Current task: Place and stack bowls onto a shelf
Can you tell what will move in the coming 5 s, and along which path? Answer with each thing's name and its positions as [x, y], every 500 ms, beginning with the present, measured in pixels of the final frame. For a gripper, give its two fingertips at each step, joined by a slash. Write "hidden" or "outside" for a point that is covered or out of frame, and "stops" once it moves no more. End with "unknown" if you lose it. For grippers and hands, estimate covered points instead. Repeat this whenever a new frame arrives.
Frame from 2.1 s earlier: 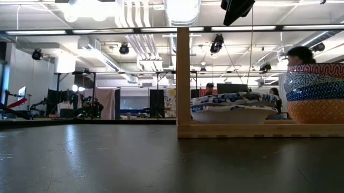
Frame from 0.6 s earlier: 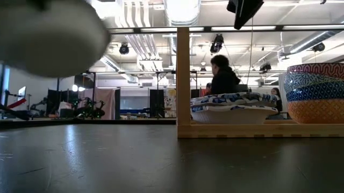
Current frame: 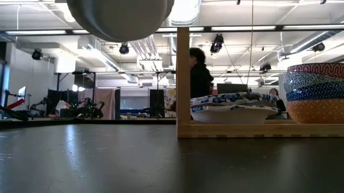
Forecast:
white bowl with blue floral rim: [120, 6] [133, 3] [146, 1] [167, 0] [197, 10] [241, 28] [235, 58] [231, 85] [232, 91] [233, 98] [233, 102]
right gripper: outside outside outside outside outside [242, 14]/[241, 10] [239, 53]/[237, 48] [237, 85]/[235, 79] [241, 84]/[232, 80] [242, 58]/[230, 58] [243, 41]/[234, 43]

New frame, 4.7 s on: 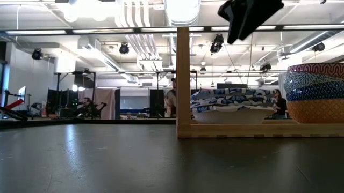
left gripper: outside outside [111, 12]/[116, 8] [112, 29]/[117, 23] [109, 45]/[114, 39] stops
right gripper: [241, 40]/[230, 43] [244, 42]/[237, 42] [245, 42]/[243, 39] [245, 38]/[243, 35] [249, 43]/[249, 39] [256, 32]/[256, 26] [261, 22]/[261, 16] [261, 22]/[261, 18] [261, 21]/[260, 19] [266, 24]/[266, 21] [272, 33]/[271, 30]

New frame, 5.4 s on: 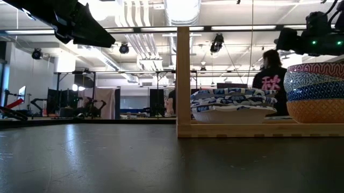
left gripper: [110, 47]/[116, 41] [110, 47]/[116, 41] [110, 47]/[116, 41] [109, 50]/[114, 44] [105, 65]/[108, 60] [102, 75]/[104, 72] [105, 70]/[108, 66] [97, 62]/[101, 57] [89, 54]/[94, 47] [85, 46]/[90, 38] [85, 47]/[91, 40]
right gripper: [276, 43]/[275, 41] [280, 42]/[278, 40] [283, 41]/[282, 38] [287, 40]/[285, 37] stops

